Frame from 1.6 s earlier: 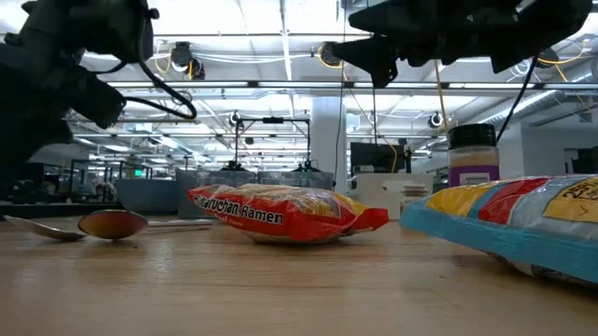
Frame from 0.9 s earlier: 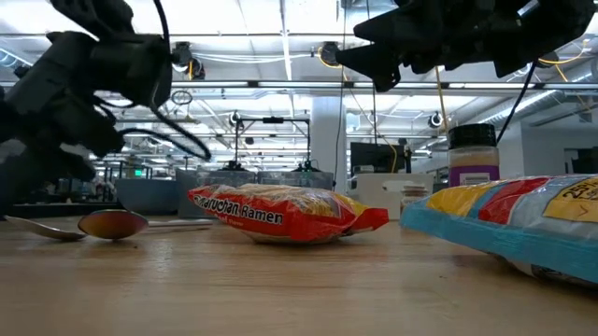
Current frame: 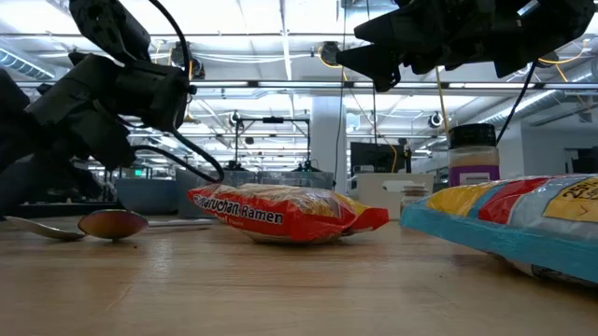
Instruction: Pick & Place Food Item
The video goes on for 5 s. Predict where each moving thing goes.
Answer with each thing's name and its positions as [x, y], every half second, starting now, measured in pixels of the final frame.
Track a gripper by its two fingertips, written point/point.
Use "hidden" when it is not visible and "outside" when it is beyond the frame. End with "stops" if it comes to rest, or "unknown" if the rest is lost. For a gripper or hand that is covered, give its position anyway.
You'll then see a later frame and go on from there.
yellow ramen packet: hidden hidden hidden hidden hidden hidden [41, 167] [119, 140] [164, 119] [177, 114] [195, 113]
robot's left gripper: outside outside outside outside outside outside [76, 128]/[76, 128] [129, 88]/[129, 88] [169, 66]/[169, 66] [191, 72]/[191, 72] [201, 70]/[201, 70]
robot's right gripper: [352, 32]/[335, 57] [352, 34]/[336, 59] [361, 42]/[343, 65] [361, 41]/[344, 65] [361, 40]/[344, 64] [358, 36]/[342, 60] [354, 34]/[341, 59] [353, 25]/[340, 52] [338, 33]/[335, 56] [293, 37]/[300, 56] [249, 62]/[260, 80]

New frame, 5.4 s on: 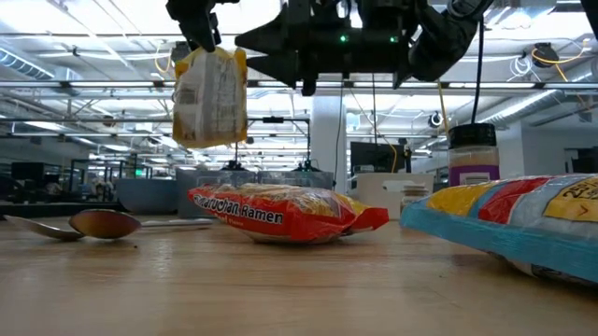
yellow ramen packet: [210, 97] [216, 97] [227, 101] [236, 96] [233, 93] [232, 95] [234, 97] [236, 99] [240, 98] [254, 82] [277, 74]
robot's left gripper: [212, 53]/[212, 53] [222, 49]/[222, 49] [227, 55]/[227, 55] [234, 51]/[234, 51] [235, 44]/[235, 44] [234, 50]/[234, 50] [234, 50]/[234, 50] [236, 51]/[236, 50] [238, 60]/[235, 51] [241, 11]/outside [264, 29]/[257, 13]
robot's right gripper: [238, 41]/[248, 61] [244, 53]/[257, 71] [242, 51]/[253, 70] [242, 59]/[253, 76] [243, 58]/[252, 71] [244, 54]/[251, 65] [246, 58]/[249, 63] [248, 60]/[248, 60] [248, 61]/[248, 61] [256, 52]/[256, 52] [288, 32]/[288, 32]

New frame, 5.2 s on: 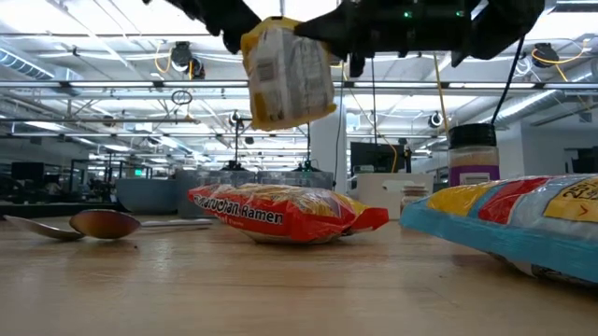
yellow ramen packet: [288, 74] [292, 81] [292, 78] [291, 72] [293, 78] [297, 81] [300, 83] [292, 74] [291, 91] [293, 114] [294, 138]
robot's left gripper: [274, 49]/[269, 35] [284, 28]/[275, 9] [279, 9]/outside [287, 48]/[283, 31] [294, 57]/[290, 40] [292, 60]/[290, 51] [292, 54]/[292, 54] [289, 45]/[288, 45] [276, 53]/[276, 53] [292, 80]/[292, 79] [294, 118]/[294, 118]
robot's right gripper: [296, 31]/[296, 31] [299, 46]/[299, 46] [301, 39]/[301, 39] [298, 31]/[298, 31] [298, 35]/[298, 35] [298, 35]/[298, 35] [298, 35]/[298, 35] [298, 30]/[299, 33] outside/[318, 16] [326, 35]/[333, 49] [354, 73]/[361, 88]

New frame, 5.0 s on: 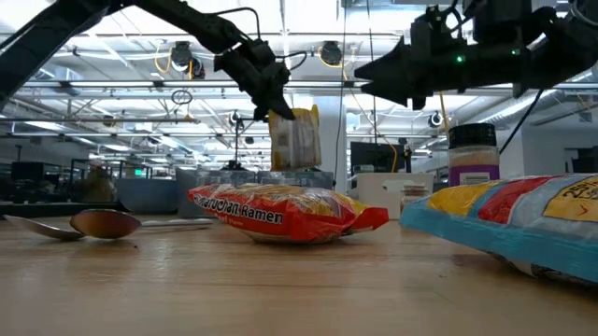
yellow ramen packet: [294, 138] [295, 149] [296, 160] [297, 170] [297, 176] [297, 182] stops
robot's left gripper: [294, 118]/[294, 118] [291, 126]/[291, 126] [291, 145]/[291, 145] [297, 147]/[297, 147] [295, 153]/[295, 153] [296, 164]/[296, 164] [296, 165]/[298, 163] [292, 168]/[297, 161] [294, 139]/[301, 131] [296, 129]/[304, 120] [296, 66]/[297, 51]
robot's right gripper: [354, 73]/[361, 88] [355, 77]/[362, 90] [355, 78]/[362, 91] [355, 81]/[363, 93] [355, 81]/[363, 93] [355, 83]/[363, 95] [356, 87]/[363, 99] stops

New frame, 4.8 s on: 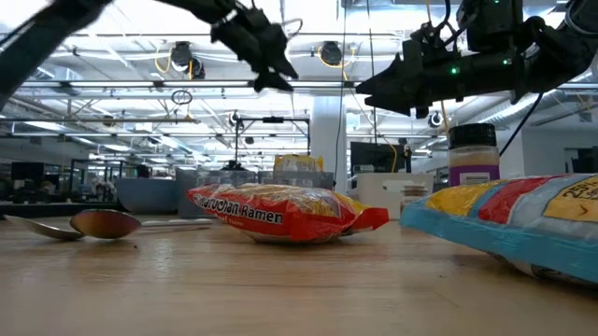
robot's left gripper: [293, 89]/[297, 76] [277, 60]/[277, 44] [224, 45]/[217, 21] [212, 57]/[202, 30] [212, 50]/[202, 24] [212, 49]/[201, 23] [199, 56]/[182, 30] [174, 104]/[156, 80] [147, 147]/[122, 132] [121, 151]/[76, 141] [60, 197]/outside
robot's right gripper: [356, 89]/[364, 100] [356, 88]/[364, 103] [357, 107]/[367, 123] [349, 109]/[359, 128] [347, 109]/[357, 128] [347, 110]/[357, 128] [347, 109]/[357, 126] [347, 108]/[356, 125] [347, 109]/[356, 125] [347, 111]/[357, 128] [348, 118]/[357, 137]

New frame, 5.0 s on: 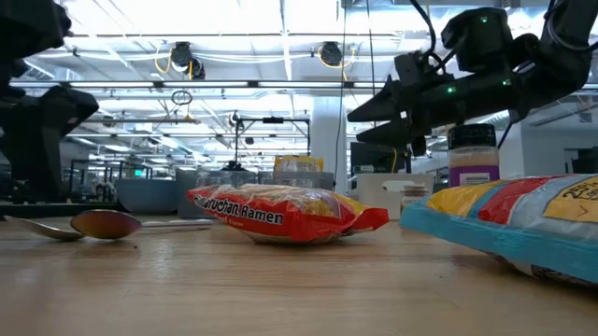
silver spoon: [101, 227] [101, 227] [107, 227] [114, 226] [120, 225] [127, 223] [135, 220] [114, 215] [76, 194] [68, 159] [79, 122]
iridescent copper spoon: [106, 224] [106, 224] [113, 224] [121, 223] [127, 223] [138, 221] [152, 218] [122, 208] [101, 187] [113, 188] [128, 206]
robot's left gripper: [60, 197]/outside [78, 215]/[16, 244] [86, 213]/[29, 243] [89, 215]/[35, 245] [88, 216]/[37, 244] [70, 227]/[46, 239] [68, 227]/[66, 228] [40, 228]/[38, 228] outside outside outside
robot's right gripper: [348, 118]/[357, 137] [349, 113]/[357, 133] [349, 115]/[357, 134] [349, 115]/[357, 134] [349, 115]/[357, 134] [349, 115]/[357, 134] [349, 113]/[357, 133] [348, 108]/[357, 130] [347, 89]/[354, 114] [347, 90]/[354, 113] [347, 87]/[352, 108]

